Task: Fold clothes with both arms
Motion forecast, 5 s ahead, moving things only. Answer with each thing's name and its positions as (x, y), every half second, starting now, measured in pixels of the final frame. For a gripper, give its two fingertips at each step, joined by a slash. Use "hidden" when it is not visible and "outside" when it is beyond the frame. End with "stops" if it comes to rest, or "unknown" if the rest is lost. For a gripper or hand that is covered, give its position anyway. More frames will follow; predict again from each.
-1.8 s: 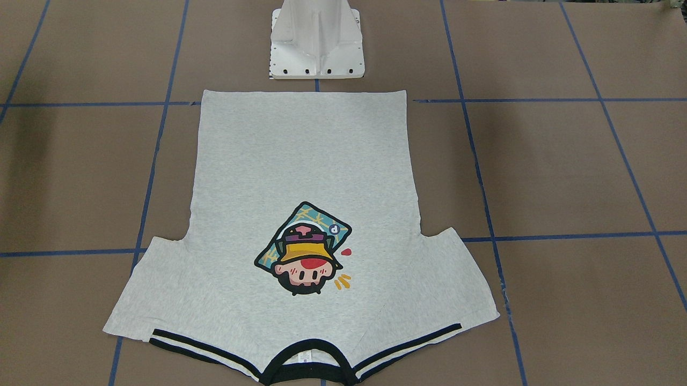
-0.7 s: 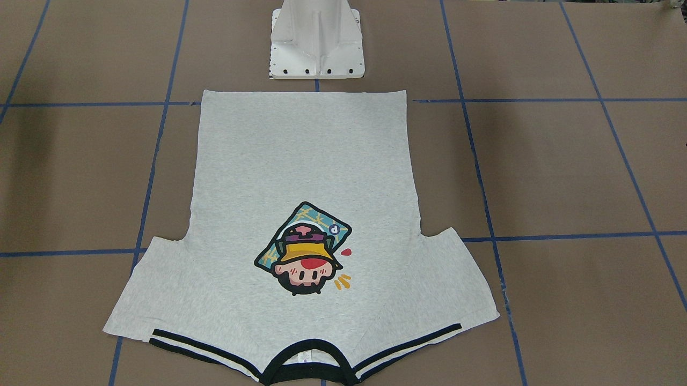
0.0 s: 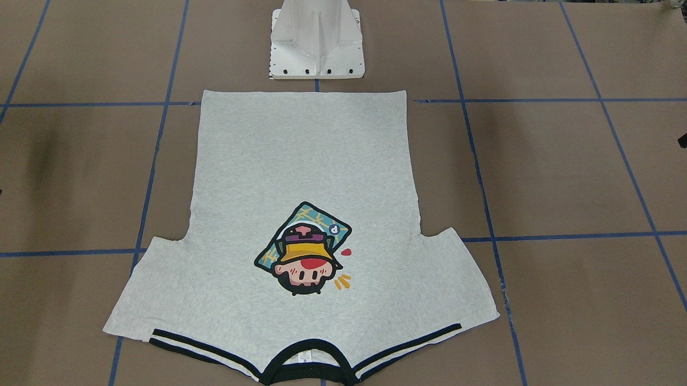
robot's left gripper: outside/(679, 145) outside/(680, 146) outside/(681, 145) outside outside outside outside outside outside outside/(666, 164) (619, 226)/(581, 215)
robot's right gripper: outside (54, 262)/(12, 268) (91, 308)/(53, 306) (113, 334)/(78, 328) (123, 335)/(96, 331) (114, 333)/(113, 333) (146, 323)/(146, 323) (221, 317)/(221, 317) (229, 330)/(228, 330) (244, 308)/(219, 302) (219, 237)/(185, 234)

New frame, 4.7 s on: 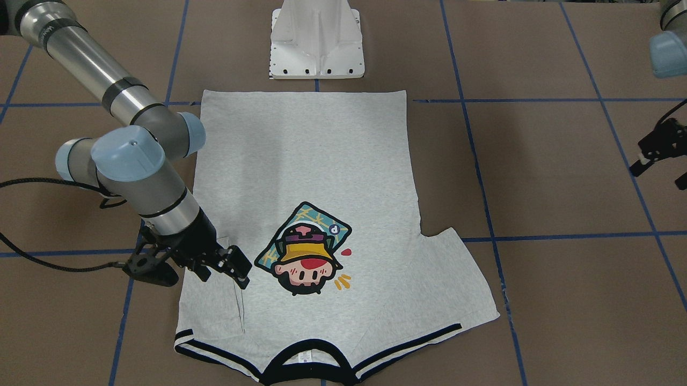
robot's left gripper: (676, 186)/(633, 174) (598, 246)/(560, 236) (549, 296)/(516, 289) (516, 309)/(491, 305) (504, 312)/(484, 309) (499, 312)/(484, 310) (486, 313)/(486, 313) (439, 304)/(439, 304) (393, 308)/(392, 308) (387, 324)/(386, 324) (399, 289)/(371, 285)
robot's right gripper: (244, 285)/(210, 278) (209, 225)/(176, 223) (195, 218)/(162, 216) (192, 220)/(159, 218) (192, 220)/(159, 218) (192, 219)/(159, 217) (191, 219)/(158, 217) (190, 220)/(157, 218) (189, 225)/(156, 222) (190, 229)/(158, 226) (207, 200)/(178, 194)

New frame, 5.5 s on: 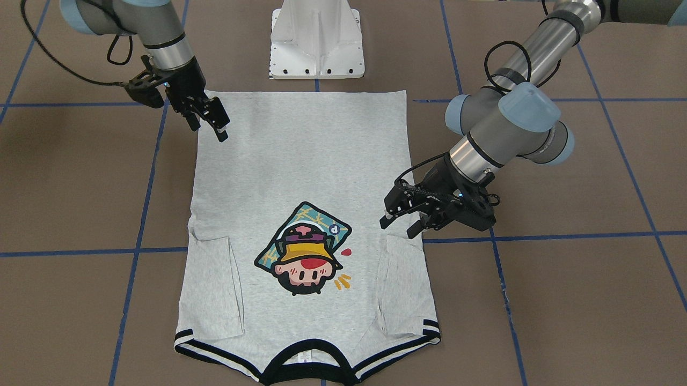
robot's left gripper: (406, 237)/(381, 227) (401, 224)/(376, 213) (399, 223)/(375, 212) (397, 223)/(373, 212) (399, 222)/(374, 212) (399, 221)/(374, 211) (381, 170)/(359, 161) (396, 111)/(375, 107) (407, 101)/(389, 104) (407, 94)/(391, 98) (406, 92)/(392, 96)
robot's right gripper: (224, 140)/(199, 130) (222, 126)/(205, 112) (219, 106)/(206, 93) (217, 99)/(203, 85) (214, 101)/(202, 88) (211, 92)/(211, 92) (216, 86)/(215, 85) stops

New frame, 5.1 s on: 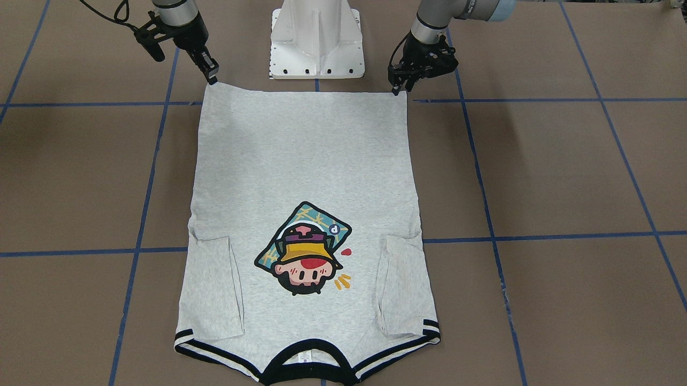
grey cartoon-print T-shirt: (306, 236) (306, 236) (306, 231) (308, 223) (309, 218) (311, 235) (313, 251) (313, 259) (313, 263) stops
robot's left gripper: (405, 92)/(392, 96) (396, 93)/(396, 93) (382, 62)/(381, 62) (378, 37)/(378, 37) (394, 110)/(393, 110) (416, 198)/(416, 198) (429, 244)/(429, 244) (437, 271)/(437, 271) (437, 281)/(437, 281) (460, 292)/(450, 293) (470, 295)/(455, 296)
robot's right gripper: (214, 83)/(213, 83) (213, 83)/(213, 83) (212, 70)/(212, 70) (203, 67)/(203, 67) (194, 152)/(194, 151) (195, 237)/(195, 237) (190, 290)/(190, 290) (189, 311)/(189, 310) (188, 317)/(188, 317) (187, 321)/(186, 320) (198, 328)/(177, 305)

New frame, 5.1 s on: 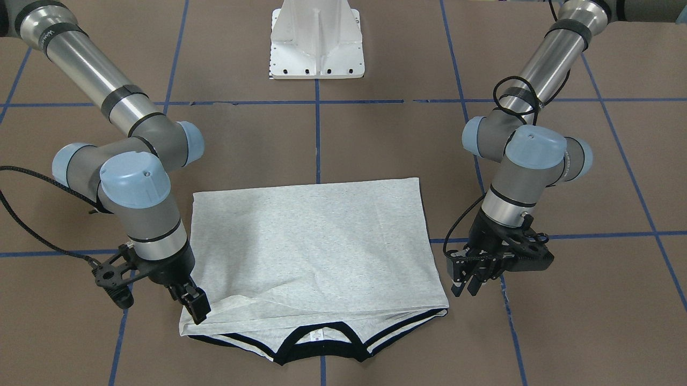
grey cartoon-print T-shirt: (312, 267) (312, 267) (312, 267) (312, 267) (306, 254) (292, 226) (278, 197) (269, 173) (267, 155) (266, 146) (266, 146)
robot's left gripper: (470, 294)/(455, 295) (469, 291)/(453, 291) (470, 291)/(453, 291) (470, 290)/(453, 291) (471, 289)/(453, 290) (469, 288)/(452, 289) (441, 265)/(425, 264) (404, 187)/(389, 184) (384, 149)/(368, 151) (391, 142)/(374, 148) (388, 145)/(374, 150)
robot's right gripper: (200, 321)/(179, 299) (206, 246)/(190, 228) (208, 213)/(193, 195) (205, 209)/(191, 192) (204, 204)/(197, 195) (203, 194)/(203, 194) (204, 128)/(204, 127) (224, 46)/(223, 46) (232, 29)/(228, 25) (229, 59)/(213, 40) (227, 86)/(209, 64)

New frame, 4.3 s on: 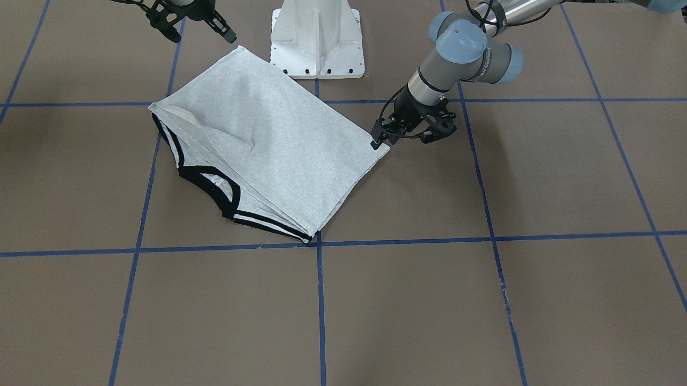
grey cartoon-print T-shirt: (266, 146) (266, 146) (266, 146) (266, 146) (267, 147) (277, 164) (292, 192) (305, 216) stops
robot's left gripper: (388, 144)/(372, 149) (389, 142)/(374, 148) (388, 147)/(375, 151) (388, 150)/(378, 154) (386, 157)/(386, 157) (396, 181)/(396, 181) (401, 266)/(401, 266) (388, 312)/(387, 312) (386, 309)/(379, 310) (399, 267)/(382, 268) (404, 257)/(387, 258)
robot's right gripper: (234, 42)/(221, 29) (227, 72)/(208, 49) (226, 96)/(209, 73) (225, 102)/(208, 79) (228, 103)/(210, 80) (229, 103)/(211, 81) (228, 113)/(210, 92) (244, 133)/(223, 117) (266, 140)/(239, 126) (274, 124)/(238, 117) (280, 132)/(244, 128)

